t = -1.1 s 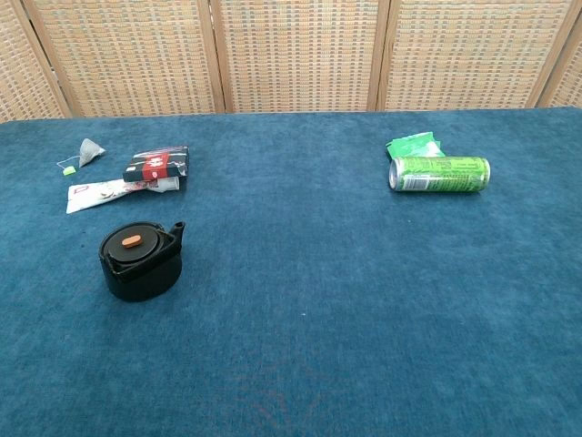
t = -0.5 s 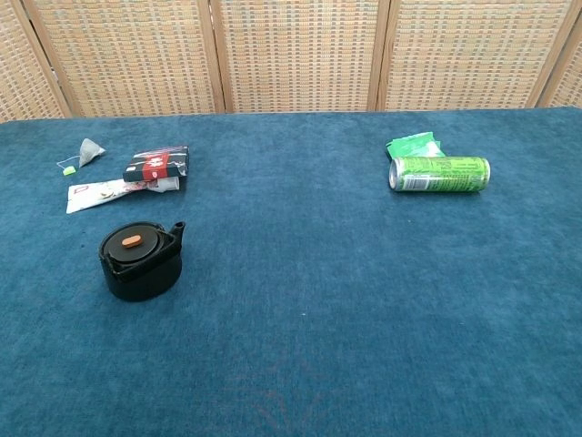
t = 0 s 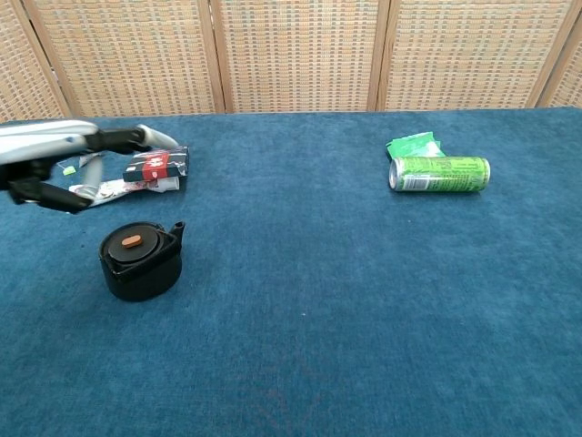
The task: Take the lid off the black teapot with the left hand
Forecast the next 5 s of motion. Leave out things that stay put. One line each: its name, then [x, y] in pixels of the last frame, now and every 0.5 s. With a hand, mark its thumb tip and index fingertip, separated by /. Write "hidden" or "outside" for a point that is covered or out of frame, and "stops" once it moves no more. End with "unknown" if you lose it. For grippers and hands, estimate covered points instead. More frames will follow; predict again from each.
black teapot: [142, 261] [142, 261] [140, 262] [123, 266] [103, 270] stops
black teapot lid with orange knob: [133, 244] [133, 244] [131, 245] [114, 248] [93, 252] stops
five-fingered robot hand: [96, 158]/[176, 147] [184, 220]/[250, 232] [167, 245]/[230, 265] [121, 246]/[182, 278] [72, 237]/[127, 266] [64, 224]/[94, 208] [69, 244]/[89, 230] [73, 257]/[91, 237] [79, 258]/[95, 240] [80, 260]/[95, 243] [85, 259]/[96, 244]

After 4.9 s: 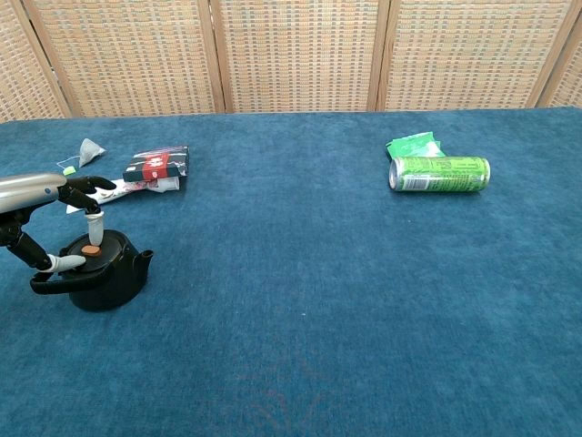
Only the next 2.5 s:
black teapot lid with orange knob: [93, 252] [93, 251] [80, 237] [48, 206] [45, 227] [47, 246]
five-fingered robot hand: [85, 259]/[96, 244] [85, 254]/[94, 243] [72, 235]/[80, 228] [39, 204]/[46, 197] [37, 224]/[44, 217] [13, 210]/[26, 140]

